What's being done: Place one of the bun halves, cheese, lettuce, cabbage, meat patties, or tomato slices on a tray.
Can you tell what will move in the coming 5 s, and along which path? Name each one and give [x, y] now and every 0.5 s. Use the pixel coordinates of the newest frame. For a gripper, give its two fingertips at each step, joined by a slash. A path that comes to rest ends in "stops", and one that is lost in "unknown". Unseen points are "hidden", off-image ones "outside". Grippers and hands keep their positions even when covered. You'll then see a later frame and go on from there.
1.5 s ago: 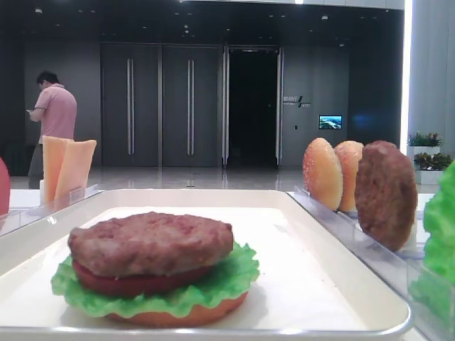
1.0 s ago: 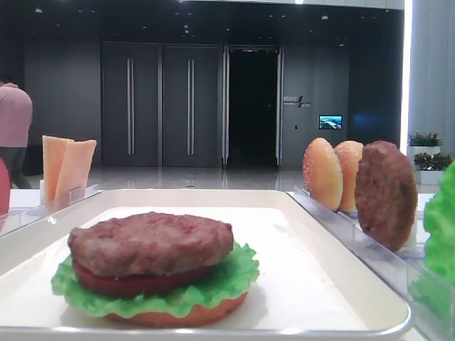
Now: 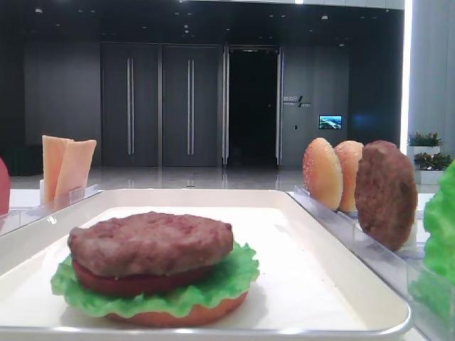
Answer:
black robot gripper: outside outside outside outside outside outside outside outside [0, 113]/[14, 109] [0, 112]/[42, 108] [20, 113]/[77, 107]

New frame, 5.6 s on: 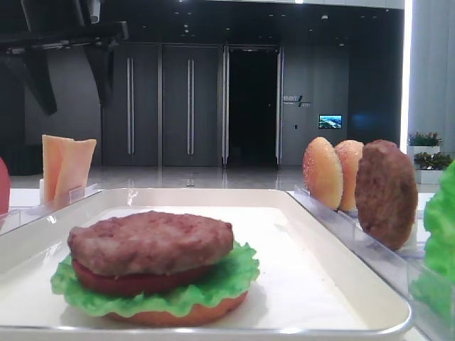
orange cheese slice: [73, 174] [73, 174] [73, 174] [73, 174] [73, 174] [71, 174] [66, 174] [64, 156] [64, 130] [80, 98] [88, 86]
black robot gripper: [51, 114]/[106, 106] [57, 124]/[111, 117] [64, 139]/[118, 132] [63, 145]/[107, 142] [61, 152]/[96, 151] [59, 156]/[83, 157] [55, 156]/[69, 159] [54, 137]/[64, 140] [54, 109]/[63, 112] [67, 76]/[79, 78] [71, 62]/[85, 62]

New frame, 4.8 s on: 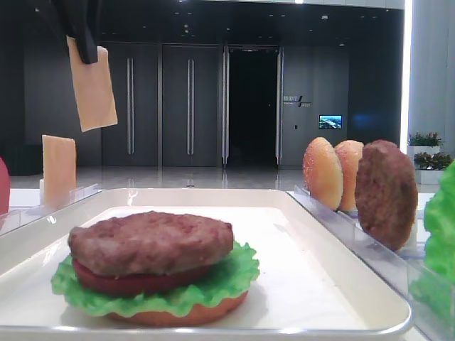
orange cheese slice: [92, 86] [80, 87] [81, 80] [86, 75] [114, 56] [129, 71] [134, 88] [134, 94] [135, 100] [144, 115] [154, 139]
black robot gripper: [77, 63]/[90, 63] [60, 61]/[75, 61] [55, 54]/[74, 51] [56, 48]/[77, 43] [80, 35]/[104, 26] [89, 48]/[115, 36] [94, 68]/[119, 52] [93, 74]/[118, 56] [91, 79]/[117, 60] [100, 93]/[127, 74] [107, 113]/[137, 96]

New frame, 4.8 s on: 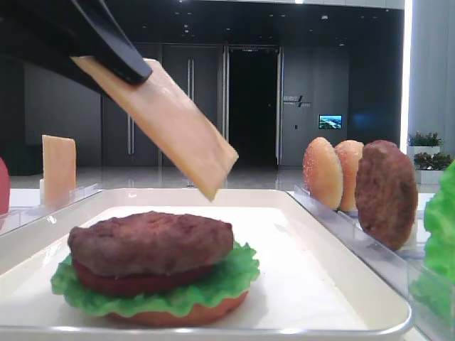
orange cheese slice: [160, 123] [141, 172] [142, 181] [136, 195] [128, 213] [127, 224] stops
black robot gripper: [114, 97]/[144, 80] [92, 145]/[124, 128] [90, 161]/[121, 143] [80, 182]/[121, 151] [61, 199]/[116, 154] [30, 197]/[81, 161] [33, 155]/[79, 124] [12, 126]/[46, 96] outside outside outside

